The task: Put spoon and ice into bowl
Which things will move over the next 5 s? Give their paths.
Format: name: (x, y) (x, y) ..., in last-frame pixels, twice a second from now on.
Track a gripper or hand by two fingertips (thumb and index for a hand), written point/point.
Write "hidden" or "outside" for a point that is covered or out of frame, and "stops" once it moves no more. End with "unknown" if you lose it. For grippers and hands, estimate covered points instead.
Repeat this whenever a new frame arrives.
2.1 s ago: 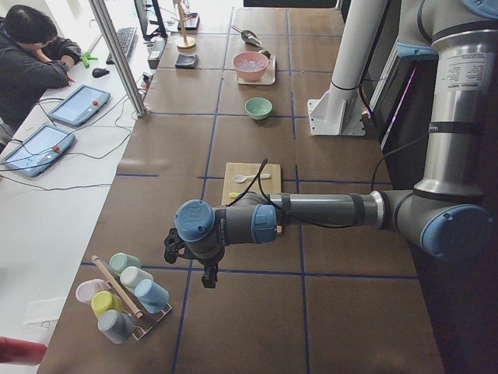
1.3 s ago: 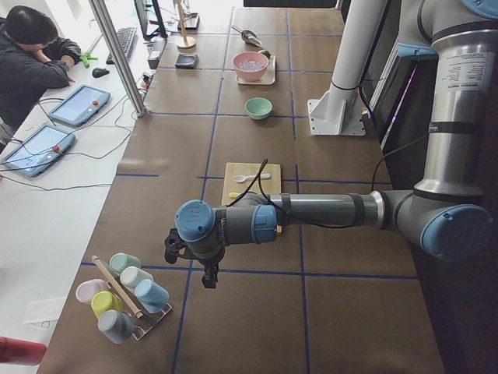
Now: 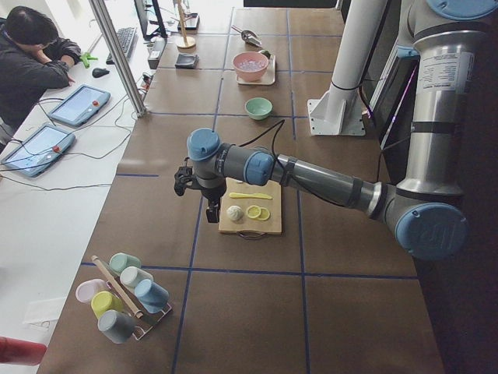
white plastic spoon: (251, 178) (251, 178) (251, 178) (251, 178) (251, 178) (251, 178) (251, 178) (251, 178) (251, 178) (255, 173) (256, 158)
robot's left gripper: (217, 220)/(221, 196) (228, 196)/(228, 175) (240, 186)/(237, 168) (250, 178)/(246, 162) (252, 180)/(249, 166) (252, 181)/(250, 169) (252, 183)/(250, 171) (252, 183)/(250, 173) (252, 182)/(250, 174) (257, 178)/(256, 175) (259, 165)/(258, 162)
robot's right gripper: (249, 1)/outside (247, 0)/outside (246, 1)/outside (243, 2)/outside (239, 2)/outside (238, 2)/outside (238, 4)/outside stops

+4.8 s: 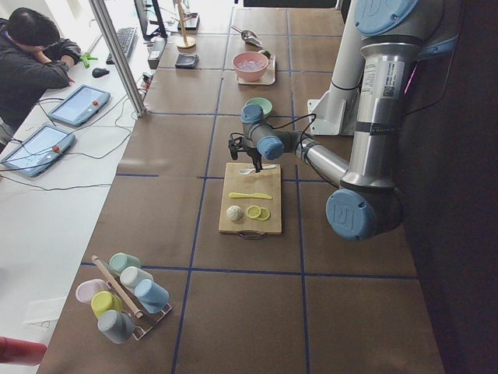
white plastic spoon: (257, 169) (254, 144) (256, 127) (258, 112) (261, 98) (263, 102) (265, 106) stops
robot's left gripper: (258, 172)/(258, 169) (257, 147)/(256, 145) (260, 114)/(259, 111) (266, 101)/(265, 99) (263, 100)/(262, 98) (263, 103)/(259, 93) (257, 106)/(251, 91) (248, 118)/(244, 102) (243, 128)/(240, 111) stops
robot's right gripper: (236, 4)/(239, 1) (236, 12)/(238, 9) (234, 23)/(237, 18) (235, 35)/(238, 29) (237, 38)/(240, 32) (238, 40)/(241, 34) (241, 49)/(244, 42) (244, 58)/(246, 50) (244, 63)/(248, 54) (246, 65)/(250, 57) (250, 68)/(254, 59)

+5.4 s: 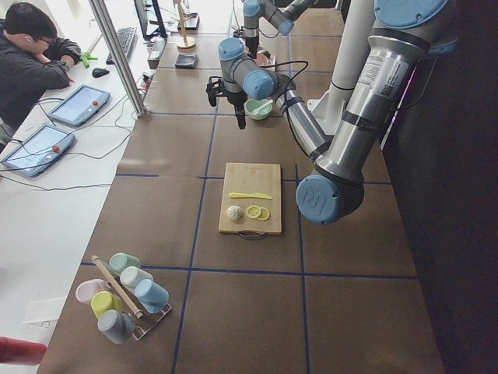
clear ice cube: hidden hidden hidden hidden hidden (258, 100) (257, 108) stops
robot's left gripper: (243, 129)/(240, 112) (243, 128)/(240, 111) (243, 130)/(240, 113) (240, 150)/(239, 132) (236, 177)/(239, 158) (232, 188)/(236, 168) (233, 192)/(237, 172) (228, 209)/(234, 187) (223, 248)/(230, 222) (228, 263)/(234, 236) (229, 263)/(234, 235)
robot's right gripper: (251, 69)/(255, 60) (253, 67)/(254, 64) (252, 63)/(253, 61) (253, 72)/(253, 70) (257, 90)/(257, 88) (258, 101)/(258, 99) (258, 101)/(257, 93) (250, 81)/(250, 72) (242, 51)/(240, 43) (238, 28)/(235, 20) (241, 15)/(239, 9)

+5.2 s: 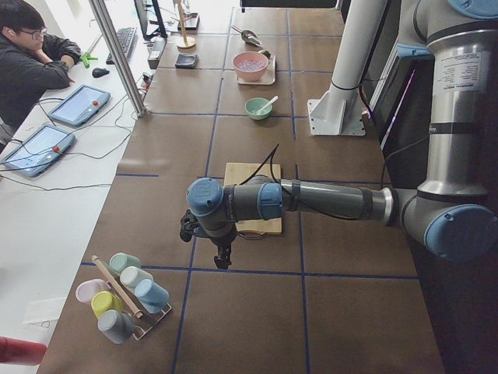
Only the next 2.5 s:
human hand on the right: (62, 62)/(65, 69) (62, 62)/(65, 69) (62, 62)/(65, 69) (67, 60)/(72, 64) (77, 55)/(86, 55) (82, 53)/(93, 51)
robot's left gripper: (229, 263)/(234, 236) (230, 264)/(236, 237) (232, 267)/(237, 239) (235, 270)/(239, 242) (234, 276)/(238, 247) (234, 278)/(237, 249)

